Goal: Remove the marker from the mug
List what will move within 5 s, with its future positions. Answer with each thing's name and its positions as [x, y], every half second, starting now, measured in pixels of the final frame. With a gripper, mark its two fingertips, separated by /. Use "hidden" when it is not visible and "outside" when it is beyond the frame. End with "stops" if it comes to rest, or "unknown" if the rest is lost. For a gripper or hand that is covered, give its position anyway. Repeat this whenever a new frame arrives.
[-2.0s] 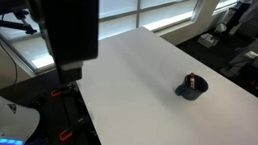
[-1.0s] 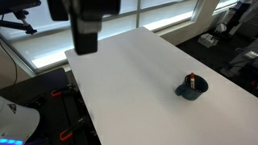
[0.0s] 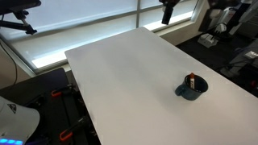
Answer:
gripper: [201, 31]/[166, 24] [229, 55]/[193, 46] [237, 63]/[199, 52] [231, 66]/[196, 54] [219, 74]/[191, 66] [222, 82]/[195, 75] [224, 82]/[197, 77] [211, 85]/[189, 81] [201, 89]/[187, 87] [202, 89]/[185, 86] [199, 86]/[187, 84]

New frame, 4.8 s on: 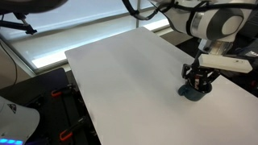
red and white marker: [197, 85] [197, 85] [197, 85] [197, 85] [197, 85] [198, 85] [197, 85] [195, 84] [192, 73] [175, 68] [162, 72]
dark teal mug: [196, 88] [196, 88] [196, 88] [196, 88] [196, 88] [196, 88] [196, 89] [194, 92] stops
gripper: [199, 87]/[187, 85] [196, 86]/[185, 84] [203, 79]/[192, 77] [207, 76]/[197, 74] [203, 81]/[194, 80] [201, 84]/[195, 83] [200, 85]/[196, 84] [198, 82]/[195, 80] [197, 70]/[193, 69] [179, 64]/[175, 62] [163, 71]/[160, 70]

